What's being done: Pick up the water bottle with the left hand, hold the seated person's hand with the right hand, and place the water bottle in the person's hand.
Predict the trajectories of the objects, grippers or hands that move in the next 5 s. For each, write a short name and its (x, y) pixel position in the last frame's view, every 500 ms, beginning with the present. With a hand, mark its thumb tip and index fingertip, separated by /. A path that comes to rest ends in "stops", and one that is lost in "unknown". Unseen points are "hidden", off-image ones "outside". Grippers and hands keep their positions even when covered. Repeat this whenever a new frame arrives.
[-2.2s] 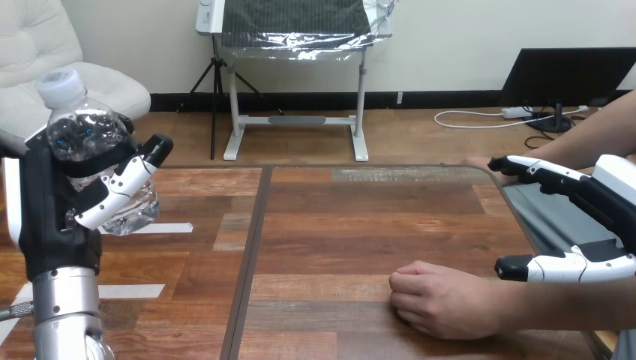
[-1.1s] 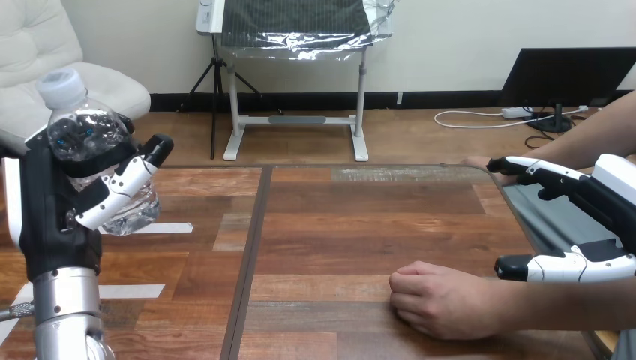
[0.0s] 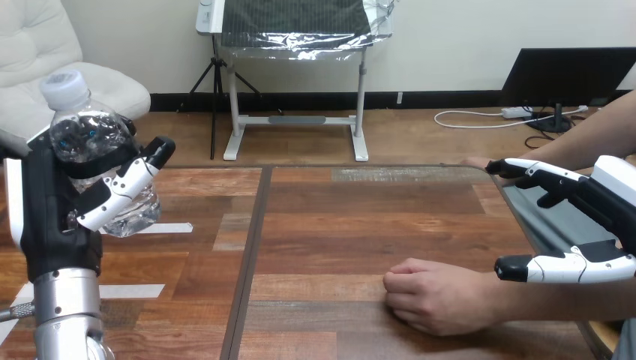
right robot hand: (497, 268)/(487, 168) (496, 268)/(487, 169) (496, 269)/(486, 169) (494, 273)/(482, 170) (493, 277)/(478, 171) (491, 278)/(476, 173) stops
human hand on the left: (391, 271)/(394, 288) (382, 265)/(386, 282) (375, 258)/(379, 274) (372, 248)/(377, 264) stops

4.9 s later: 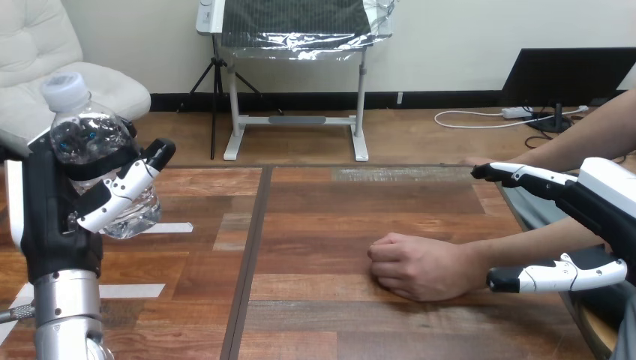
right robot hand: (488, 279)/(472, 172) (488, 279)/(472, 173) (490, 269)/(468, 179) (502, 252)/(474, 211) (510, 242)/(484, 236) (510, 242)/(493, 246) (511, 241)/(495, 248) (512, 241)/(494, 248) (506, 249)/(491, 257) (488, 266)/(484, 272) (477, 274)/(479, 278)
human hand on the left: (374, 244)/(378, 260) (374, 244)/(378, 260) (374, 244)/(378, 260) (374, 244)/(378, 260) (375, 244)/(379, 260) (375, 244)/(379, 260) (377, 245)/(381, 262) (382, 249)/(385, 265) (387, 252)/(390, 269) stops

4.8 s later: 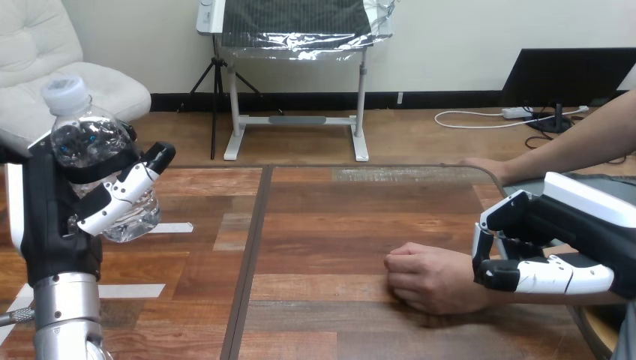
right robot hand: (478, 273)/(480, 277) (476, 275)/(478, 279) (475, 277)/(477, 280) (475, 279)/(473, 281) (475, 280)/(469, 281) (464, 276)/(454, 274) (453, 274)/(440, 269) (447, 275)/(434, 270) (447, 275)/(433, 271) (449, 275)/(435, 271) (452, 275)/(438, 271)
human hand on the left: (390, 254)/(394, 271) (390, 254)/(394, 271) (390, 254)/(394, 271) (390, 254)/(394, 271) (390, 254)/(394, 271) (391, 255)/(394, 272) (392, 260)/(395, 276) (391, 276)/(395, 293) (388, 299)/(392, 318) (386, 305)/(390, 325) (385, 306)/(389, 326)

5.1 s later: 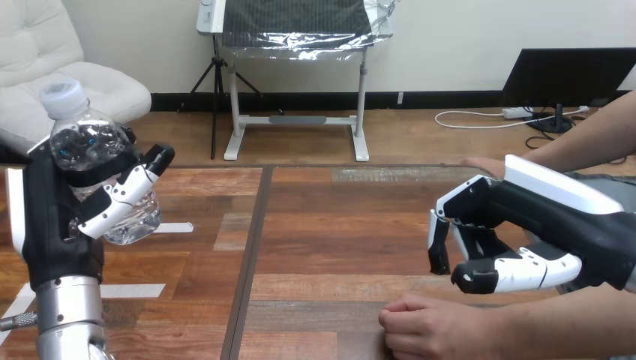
right robot hand: (454, 275)/(439, 271) (460, 274)/(446, 270) (464, 275)/(451, 270) (467, 276)/(454, 273) (471, 274)/(459, 272) (473, 272)/(461, 271) (476, 269)/(464, 268) (476, 262)/(466, 261) (467, 257)/(462, 258) (459, 255)/(456, 256) (451, 248)/(449, 250)
human hand on the left: (385, 306)/(389, 326) (385, 306)/(389, 326) (385, 306)/(389, 326) (385, 306)/(389, 326) (385, 306)/(389, 326) (386, 306)/(390, 326) (385, 306)/(389, 326) (382, 306)/(386, 326) (366, 306)/(369, 326) (348, 305)/(351, 325) (343, 305)/(347, 325)

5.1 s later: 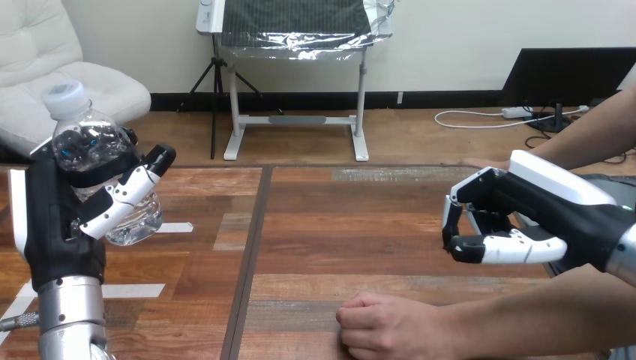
right robot hand: (450, 248)/(448, 249) (444, 251)/(442, 253) (443, 252)/(441, 254) (443, 252)/(442, 254) (442, 253)/(442, 255) (443, 251)/(440, 251) (444, 248)/(439, 246) (446, 246)/(440, 244) (444, 248)/(437, 241) (444, 247)/(428, 230) (444, 245)/(418, 217)

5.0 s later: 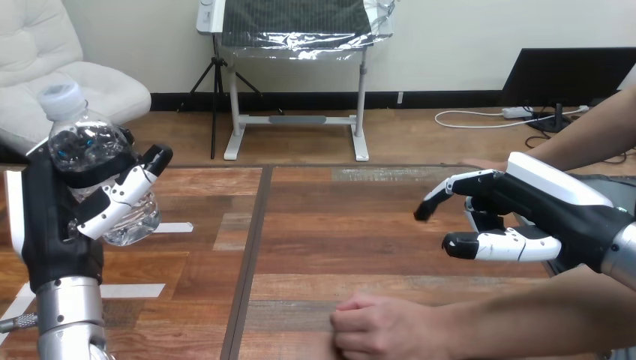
right robot hand: (444, 245)/(418, 217) (444, 244)/(413, 201) (444, 241)/(411, 171) (442, 240)/(414, 156) (440, 242)/(418, 154) (440, 240)/(426, 155) (441, 240)/(429, 156) (441, 240)/(429, 156) (443, 240)/(441, 152) (445, 240)/(453, 147) (452, 241)/(481, 143)
human hand on the left: (337, 308)/(341, 328) (322, 311)/(326, 331) (316, 311)/(320, 331) (316, 311)/(320, 331) (317, 311)/(321, 331) (317, 311)/(321, 331) (317, 311)/(321, 331) (317, 311)/(321, 331) (319, 291)/(323, 310) (321, 271)/(326, 289) (324, 263)/(329, 279)

